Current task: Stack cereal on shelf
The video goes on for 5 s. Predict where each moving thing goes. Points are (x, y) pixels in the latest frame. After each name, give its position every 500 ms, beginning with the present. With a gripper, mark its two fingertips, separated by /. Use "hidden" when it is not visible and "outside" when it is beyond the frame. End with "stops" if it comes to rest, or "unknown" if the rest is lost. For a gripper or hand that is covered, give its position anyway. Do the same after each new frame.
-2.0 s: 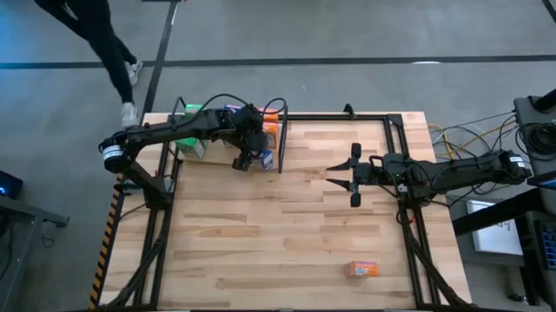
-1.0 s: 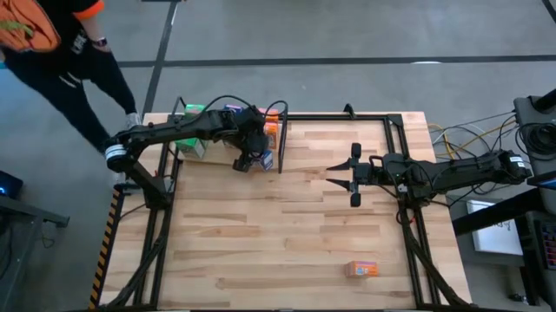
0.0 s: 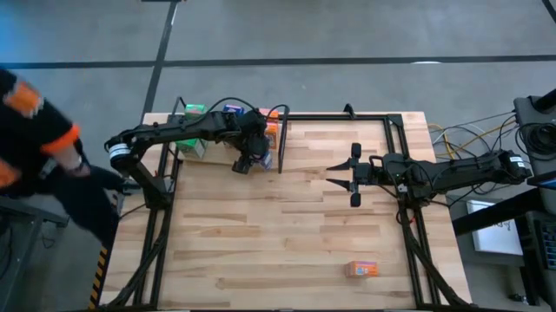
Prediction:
blue cereal box: (261, 158) (252, 155) (244, 152) (235, 147) (231, 146) stops
robot's left gripper: (263, 149)/(258, 162) (259, 151)/(256, 160) (245, 149)/(243, 157) (235, 145)/(234, 154) (231, 144)/(230, 153) (231, 144)/(230, 153) (230, 140)/(229, 153) (232, 134)/(233, 148) (252, 169)/(252, 184) (255, 195)/(254, 211) (253, 195)/(251, 211)
robot's right gripper: (326, 178)/(326, 170) (326, 178)/(326, 170) (326, 178)/(326, 170) (326, 179)/(326, 171) (326, 178)/(326, 170) (326, 178)/(326, 170) (326, 178)/(326, 170) (326, 177)/(326, 169) (325, 177)/(326, 169) (323, 194)/(321, 187) (325, 226)/(325, 219)

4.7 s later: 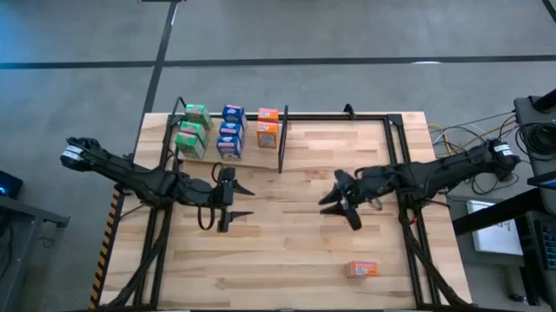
orange cereal box: (361, 270) (361, 270) hidden hidden (361, 270) (360, 270) (341, 264) (299, 225) (266, 172) (262, 154) hidden
robot's left gripper: (255, 195)/(253, 212) (251, 194)/(250, 211) (251, 193)/(250, 210) (252, 193)/(251, 209) (252, 193)/(251, 209) (252, 191)/(251, 208) (244, 178)/(244, 194) (237, 170)/(239, 186) (227, 156)/(232, 173) stops
robot's right gripper: (319, 211)/(318, 204) (334, 231)/(335, 223) (357, 263)/(357, 254) (368, 282)/(369, 266) (368, 282)/(369, 265) (365, 279)/(365, 264) (354, 273)/(354, 265) (309, 229)/(310, 221) (276, 176)/(277, 168) (267, 156)/(268, 149) (265, 159)/(265, 152)

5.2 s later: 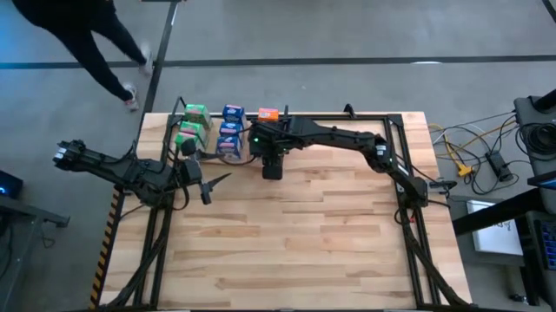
robot's left gripper: (226, 156)/(231, 172) (226, 156)/(231, 172) (226, 156)/(231, 172) (226, 156)/(231, 172) (226, 156)/(231, 172) (226, 156)/(231, 172) (229, 159)/(234, 175) (235, 162)/(240, 178) (246, 167)/(251, 183) (264, 178)/(266, 185) (269, 171)/(269, 171)
robot's right gripper: (265, 159)/(265, 152) (265, 157)/(266, 150) (261, 155)/(263, 147) (262, 155)/(263, 146) (259, 154)/(262, 144) (261, 149)/(263, 139) (265, 177)/(265, 165) (282, 195)/(281, 183) (306, 189)/(305, 176) (315, 183)/(315, 178) (315, 182)/(315, 182)

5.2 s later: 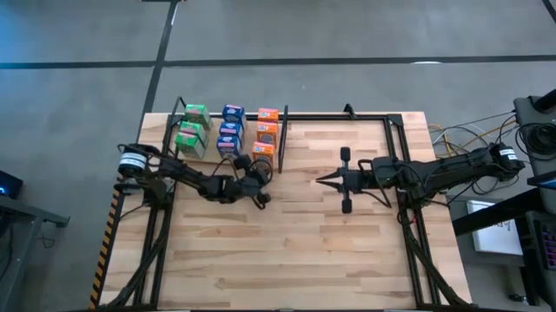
robot's left gripper: (269, 171)/(269, 171) (269, 167)/(269, 167) (270, 167)/(270, 167) (259, 177)/(259, 177) (225, 162)/(225, 162) (218, 160)/(218, 160) (210, 158)/(210, 158) (211, 164)/(211, 164) (212, 160)/(212, 160) stops
robot's right gripper: (315, 180)/(315, 180) (315, 177)/(315, 177) (315, 177)/(315, 177) (322, 184)/(322, 184) (333, 182)/(333, 182) (346, 182)/(346, 182) (359, 181)/(359, 181) (355, 185)/(355, 185) (353, 172)/(353, 172) stops

